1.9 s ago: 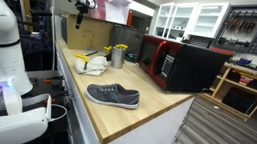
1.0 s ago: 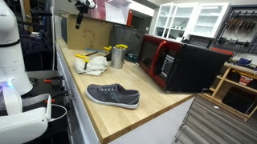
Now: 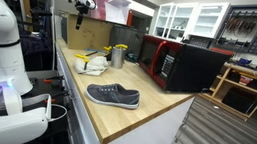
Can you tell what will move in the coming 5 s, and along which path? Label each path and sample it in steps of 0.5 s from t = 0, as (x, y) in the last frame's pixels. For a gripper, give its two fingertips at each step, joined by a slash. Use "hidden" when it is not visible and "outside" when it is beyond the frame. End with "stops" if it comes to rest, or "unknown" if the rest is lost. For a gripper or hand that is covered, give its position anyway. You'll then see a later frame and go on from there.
gripper: (78, 29)/(78, 26) (78, 32)/(76, 28) (82, 37)/(76, 34) (80, 41)/(72, 39) (77, 43)/(69, 41) (79, 42)/(70, 42) (84, 46)/(75, 47) (91, 55)/(81, 55) (96, 57)/(85, 57) (93, 59)/(81, 58) (90, 57)/(77, 56)

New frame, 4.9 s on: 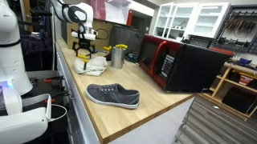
gripper: (90, 58)/(78, 56) (89, 57)/(77, 56) (89, 61)/(77, 60) (88, 61)/(76, 59) (88, 61)/(79, 58) (87, 63)/(81, 59) (88, 63)/(85, 60) (87, 61)/(86, 61) (90, 62)/(87, 61) (91, 63)/(88, 61) (90, 63)/(89, 62)

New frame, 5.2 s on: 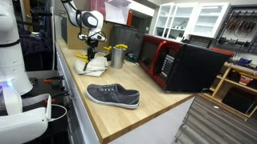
yellow T-handle hex key: (86, 64) (85, 60) (84, 57) (81, 57) (76, 60) (76, 62) stops
gripper: (90, 63)/(89, 62) (90, 59)/(90, 58) (91, 54)/(91, 53) (87, 56)/(86, 54) (82, 59)/(81, 57) (82, 60)/(82, 56) (81, 58)/(80, 53) (76, 57)/(76, 53) (73, 59)/(75, 57) (77, 60)/(79, 59) (78, 61)/(80, 60)

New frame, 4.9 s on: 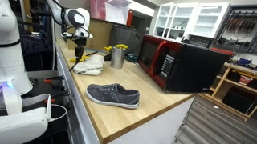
gripper: (78, 62)/(80, 60) (79, 61)/(79, 61) (79, 61)/(79, 61) (77, 61)/(78, 59) (74, 59)/(77, 57) (73, 58)/(75, 56) (74, 59)/(75, 57) (73, 60)/(74, 57) (73, 61)/(73, 58) (74, 63)/(74, 61) (74, 65)/(74, 64)

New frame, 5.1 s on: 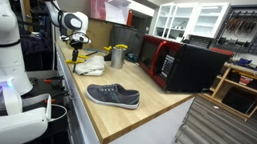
gripper: (74, 65)/(74, 64) (74, 64)/(74, 64) (75, 64)/(75, 64) (75, 58)/(74, 56) (74, 56)/(71, 53) (78, 59)/(75, 57) (80, 63)/(77, 61) (83, 62)/(80, 59) (84, 60)/(81, 57) (82, 62)/(79, 59) (81, 62)/(79, 60)

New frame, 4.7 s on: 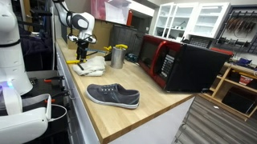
gripper: (82, 63)/(78, 60) (80, 62)/(79, 60) (80, 61)/(79, 60) (82, 59)/(82, 58) (83, 56)/(83, 54) (80, 57)/(78, 54) (81, 59)/(78, 55) (80, 61)/(76, 58) (80, 61)/(79, 60) (80, 60)/(78, 59) (84, 52)/(84, 51)

